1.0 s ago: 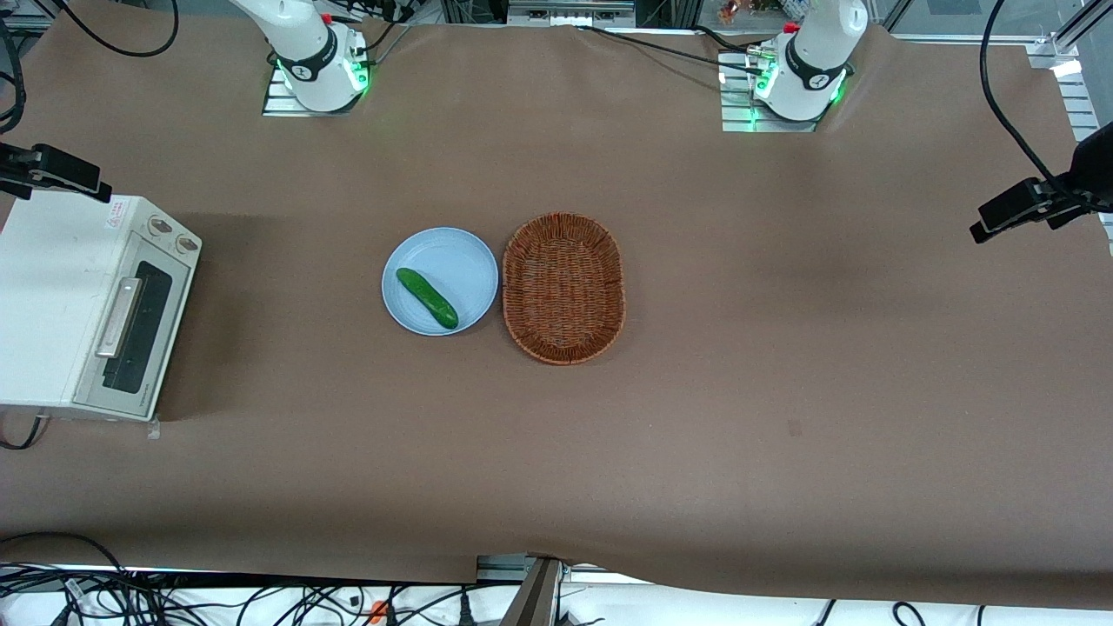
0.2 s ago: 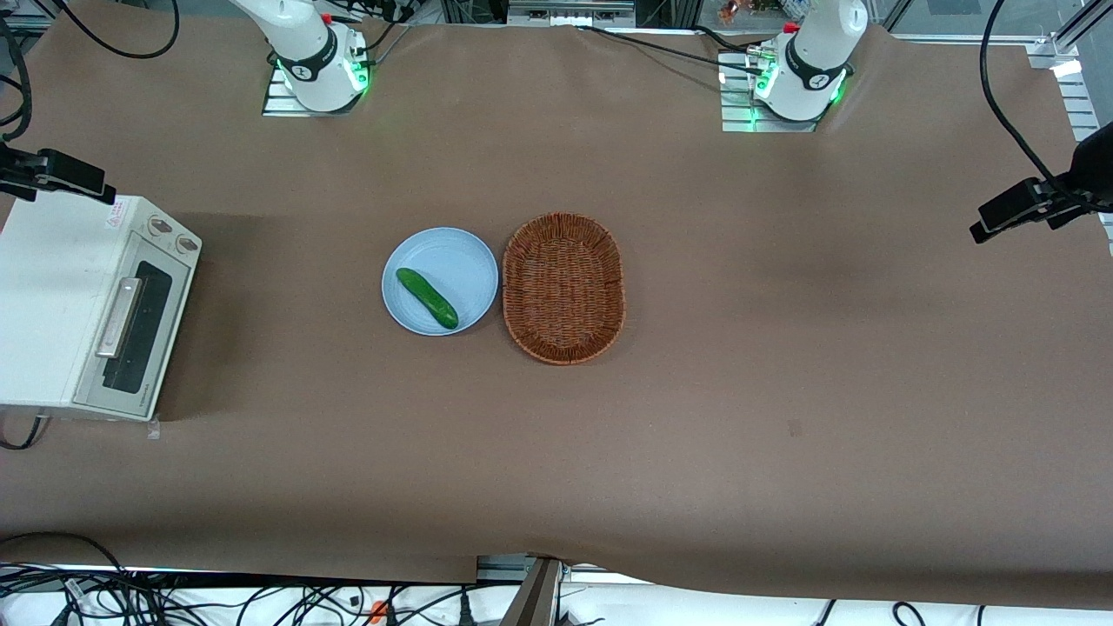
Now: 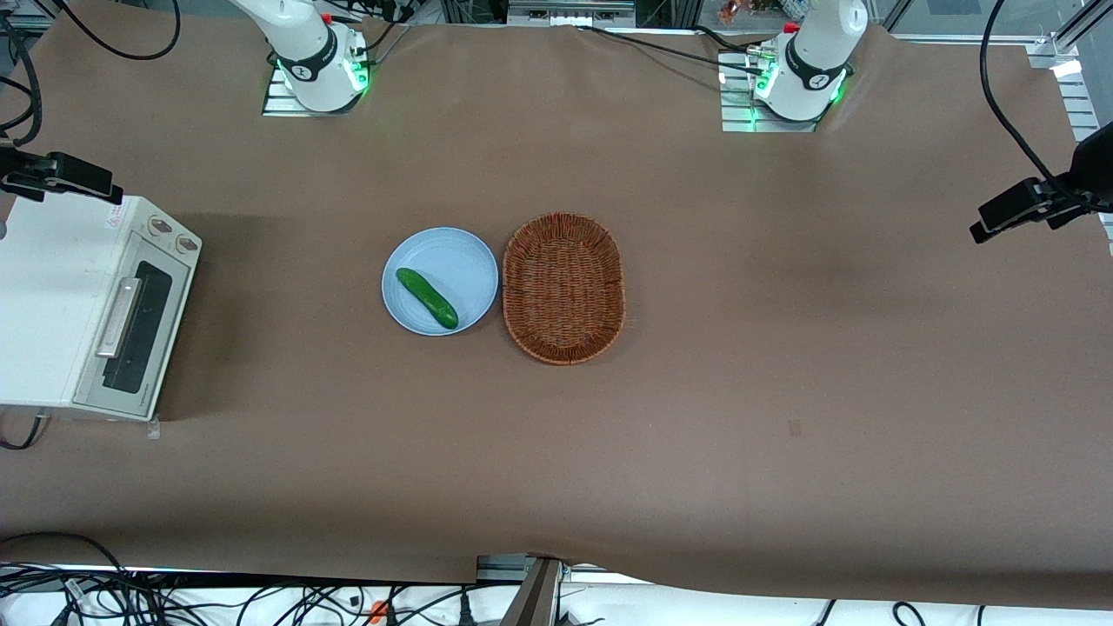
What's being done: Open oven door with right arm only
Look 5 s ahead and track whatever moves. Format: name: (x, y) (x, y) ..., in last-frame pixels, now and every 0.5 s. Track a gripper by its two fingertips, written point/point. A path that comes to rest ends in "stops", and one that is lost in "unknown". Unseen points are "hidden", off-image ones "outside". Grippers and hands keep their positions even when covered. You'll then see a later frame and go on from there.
gripper: (48, 195)/(118, 198) (65, 198)/(133, 200) (84, 201)/(151, 202) (87, 201)/(153, 202) (87, 201)/(154, 202) (117, 214)/(159, 214) (173, 250)/(173, 249) (151, 279)/(151, 279) (113, 289)/(113, 289) (116, 296)/(116, 296) (119, 299)/(119, 299)

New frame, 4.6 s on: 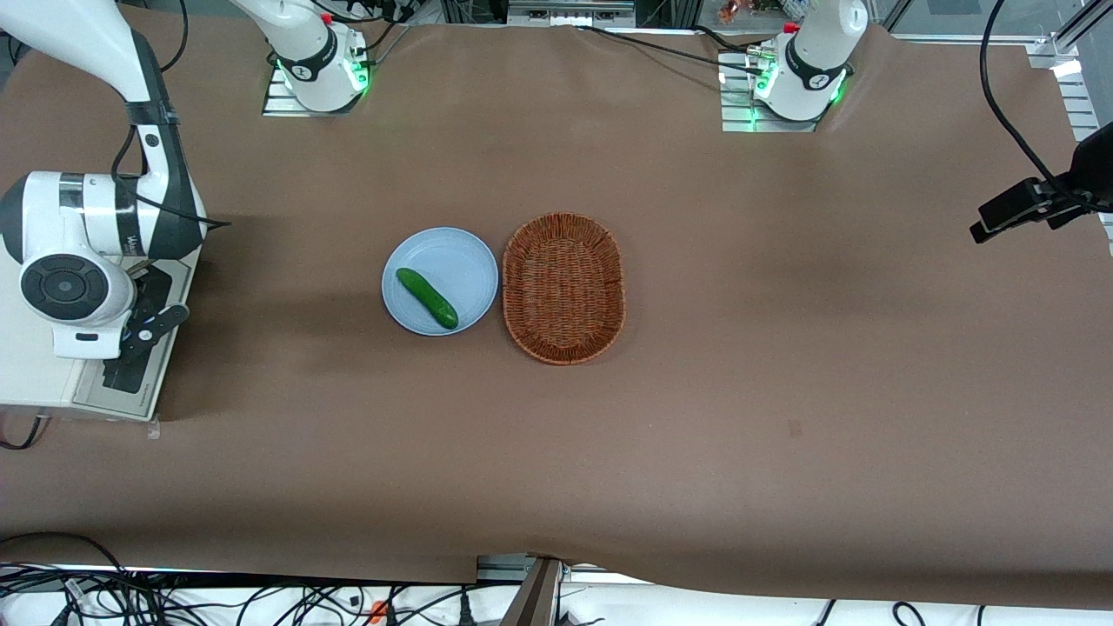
oven door: (137, 330) (145, 330) (153, 330) (161, 330) (179, 333) (193, 337) (207, 341) stops
gripper: (117, 298)/(117, 298) (120, 300)/(120, 300) (137, 304)/(138, 304) (172, 311)/(173, 311) (216, 322)/(217, 322) (248, 332)/(249, 332) (261, 332)/(261, 332) (260, 337)/(261, 337) (214, 335)/(244, 323) (164, 310)/(218, 300) (104, 271)/(166, 268)

